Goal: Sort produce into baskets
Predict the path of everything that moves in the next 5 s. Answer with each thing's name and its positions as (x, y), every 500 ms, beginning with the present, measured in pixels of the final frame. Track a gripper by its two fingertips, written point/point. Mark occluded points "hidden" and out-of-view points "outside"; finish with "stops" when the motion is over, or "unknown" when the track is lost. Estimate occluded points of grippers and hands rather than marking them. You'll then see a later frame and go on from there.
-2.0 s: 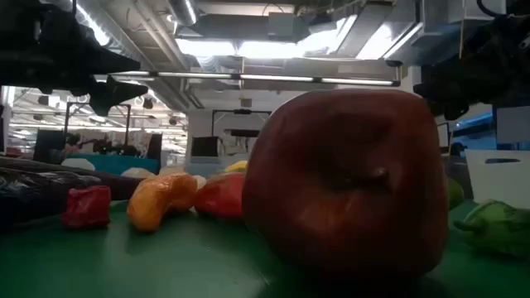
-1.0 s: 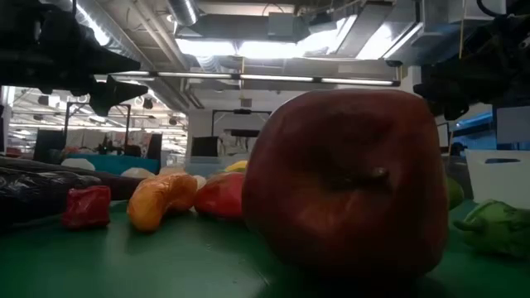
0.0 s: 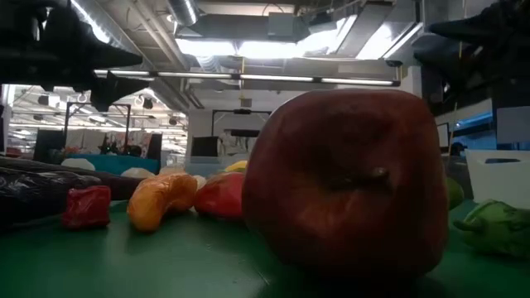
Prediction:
yellow lemon: hidden hidden hidden hidden hidden hidden hidden hidden hidden (425, 118) (484, 87)
robot's left gripper: (148, 84)/(141, 61) (143, 37)/(127, 0) (166, 23)/outside (174, 44)/(164, 5) (175, 46)/(167, 8) (171, 57)/(164, 23) (170, 60)/(163, 27) stops
robot's right gripper: (429, 33)/(414, 57) (401, 22)/(392, 41) (364, 102)/(355, 114) (372, 182)/(369, 178) (359, 188)/(367, 180) (393, 153)/(362, 152) (402, 170)/(369, 168) (402, 205)/(373, 195) (388, 201)/(376, 196) (411, 140)/(402, 143) (489, 92)/(489, 99)

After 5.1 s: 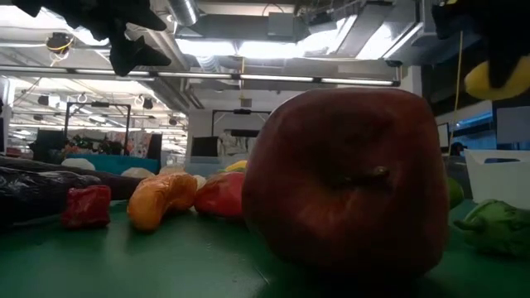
yellow lemon: (499, 79) (528, 101) hidden hidden hidden hidden hidden hidden hidden hidden hidden
robot's left gripper: (170, 62)/(165, 30) (170, 62)/(165, 30) (170, 62)/(165, 30) (170, 62)/(165, 30) (170, 62)/(165, 30) (170, 62)/(165, 30) (168, 65)/(163, 33) (165, 69)/(160, 39) (166, 70)/(162, 41) (164, 69)/(161, 38) (167, 72)/(164, 43)
robot's right gripper: (498, 91)/(500, 99) outside outside outside (406, 15)/(412, 40) (283, 47)/(285, 58) (264, 150)/(258, 146) (267, 185)/(259, 177) (283, 197)/(275, 188) (280, 195)/(278, 190) (289, 163)/(284, 160)

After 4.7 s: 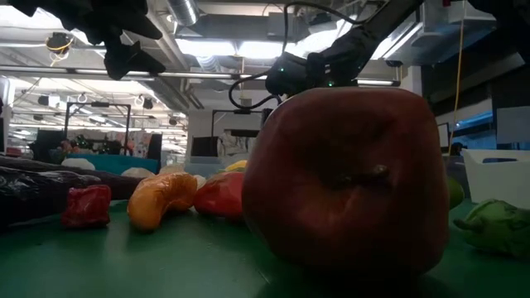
yellow lemon: hidden hidden (454, 89) (511, 132) hidden hidden hidden hidden hidden hidden hidden
smooth green fruit: (441, 194) (441, 194) (441, 194) (441, 194) (441, 194) (441, 194) (441, 194) (443, 193) (446, 193) (450, 193) (456, 195)
robot's left gripper: (164, 69)/(160, 38) (167, 72)/(163, 45) (161, 76)/(155, 51) (170, 68)/(165, 41) (177, 70)/(173, 43) (186, 82)/(186, 56) (189, 85)/(189, 60) stops
robot's right gripper: (277, 193)/(275, 189) (312, 136)/(310, 138) (430, 104)/(428, 106) outside (518, 153)/(519, 146) (339, 46)/(340, 62) (290, 129)/(292, 133) (287, 166)/(283, 167) (297, 172)/(293, 177) (299, 196)/(296, 197) (285, 190)/(283, 190)

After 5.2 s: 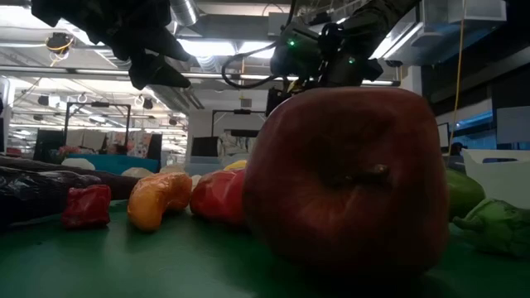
robot's left gripper: (189, 85)/(189, 60) (186, 89)/(185, 65) (187, 88)/(185, 63) (186, 88)/(185, 63) (187, 88)/(185, 63) (187, 88)/(185, 63) (187, 87)/(185, 63) (187, 88)/(186, 63) (182, 94)/(180, 71) stops
robot's right gripper: (288, 190)/(286, 188) (353, 139)/(350, 143) (475, 103)/(477, 103) outside outside outside outside outside (252, 93)/(245, 100) (237, 151)/(220, 145) (234, 168)/(217, 159)

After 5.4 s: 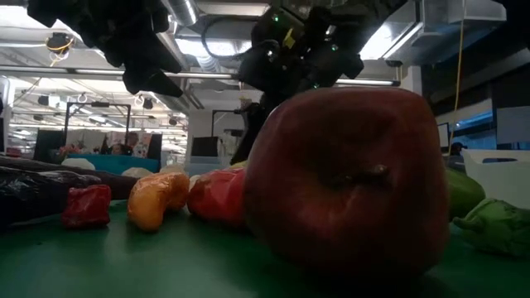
yellow lemon: (244, 174) (250, 175) (245, 174) (223, 173) (219, 174) (215, 174) (216, 174) (222, 174) hidden hidden hidden
robot's left gripper: (182, 94)/(180, 72) (182, 94)/(180, 72) (182, 95)/(180, 74) (183, 94)/(181, 73) (188, 115)/(180, 97) (216, 152)/(217, 143) (211, 161)/(202, 158) (239, 163)/(232, 168) (255, 153)/(239, 157) (261, 148)/(259, 151) (249, 145)/(264, 140)
robot's right gripper: (249, 174)/(235, 168) (261, 133)/(244, 128) (258, 163)/(233, 152) (257, 180)/(231, 167) (303, 121)/(279, 123) (312, 41)/(301, 51) (318, 21)/(312, 33) (318, 16)/(312, 31) (321, 5)/(314, 24) (321, 4)/(314, 24) outside/(315, 19)

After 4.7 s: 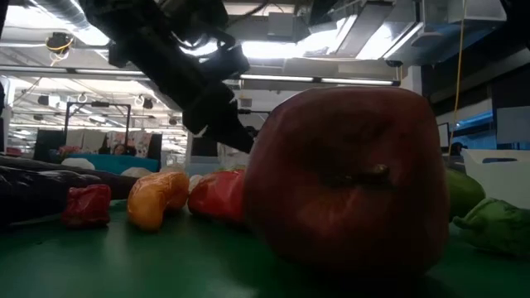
yellow lemon: hidden hidden (243, 176) hidden (269, 108) (318, 84) (367, 59) (420, 56) (464, 58) (485, 65) (489, 76)
robot's left gripper: (252, 146)/(258, 153) (245, 146)/(264, 141) (239, 191)/(258, 198) (245, 183)/(258, 187) (258, 103)/(270, 97) (284, 29)/(289, 10) (365, 57)/(376, 42) (425, 72)/(441, 58) (466, 62)/(487, 48) (486, 70)/(511, 59) (483, 94)/(510, 87)
robot's right gripper: (321, 3)/(314, 23) outside/(315, 17) outside/(316, 16) outside/(318, 11) outside outside outside outside outside outside outside

